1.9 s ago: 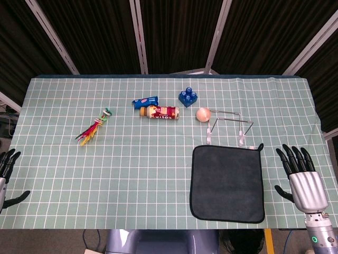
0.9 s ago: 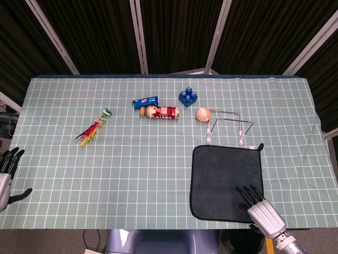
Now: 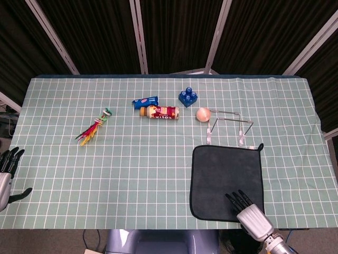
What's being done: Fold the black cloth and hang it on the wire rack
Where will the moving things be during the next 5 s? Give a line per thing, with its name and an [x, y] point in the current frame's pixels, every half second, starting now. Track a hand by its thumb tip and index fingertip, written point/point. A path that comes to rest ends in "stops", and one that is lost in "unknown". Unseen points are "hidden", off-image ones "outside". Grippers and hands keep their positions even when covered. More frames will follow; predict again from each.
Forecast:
black cloth with blue underside: [227, 184] [227, 184] [227, 184] [227, 183] [226, 181] [226, 174] [226, 168] [228, 166] stops
right robot hand: [240, 222]/[231, 210] [238, 220]/[231, 210] [237, 217]/[231, 210] [236, 215]/[232, 208] [233, 205]/[231, 199] [236, 178]/[235, 172] [238, 161]/[239, 155] [242, 154]/[242, 149] [242, 153]/[243, 147] [241, 156]/[243, 143] [237, 165]/[238, 141]

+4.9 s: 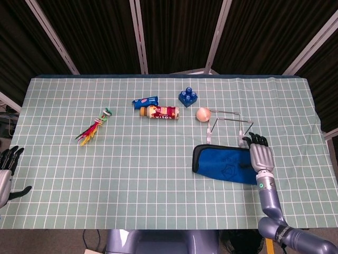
right robot hand: [240, 165]/[242, 139] [226, 169]/[222, 152] [215, 164]/[210, 153] [208, 155]/[203, 147] [206, 151]/[202, 143] stops

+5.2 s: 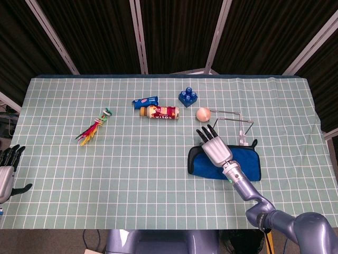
right robot hand: [204, 150]/[200, 144] [204, 150]/[200, 144] [201, 149]/[195, 142] [200, 148]/[193, 136] [194, 161]/[186, 150] [191, 169]/[183, 161] [190, 170]/[182, 162] [190, 169]/[183, 162] [190, 169]/[185, 162] [191, 168]/[186, 162] [192, 168]/[188, 162]

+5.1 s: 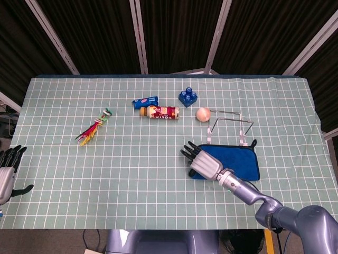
black cloth with blue underside: [224, 162] [221, 163] [217, 159] [226, 139] [228, 136] [227, 129] [230, 125] [233, 122] [231, 121] [229, 120] [230, 123]
left robot hand: [33, 185]/[26, 147] [33, 185]/[25, 147] [30, 187]/[20, 148] [23, 188]/[9, 148] [22, 187]/[9, 147] [22, 186]/[10, 147] [24, 185]/[12, 146] [24, 185]/[13, 146] [24, 184]/[13, 146] [26, 184]/[16, 146] [27, 184]/[19, 146]
right robot hand: [192, 168]/[189, 162] [191, 163]/[188, 157] [206, 149]/[208, 141] [243, 136]/[242, 129] [240, 127]/[239, 120] [240, 115]/[240, 108] [245, 108]/[246, 101] [248, 104]/[249, 97] [242, 98]/[243, 91] [238, 94]/[239, 87] [236, 103]/[240, 75]

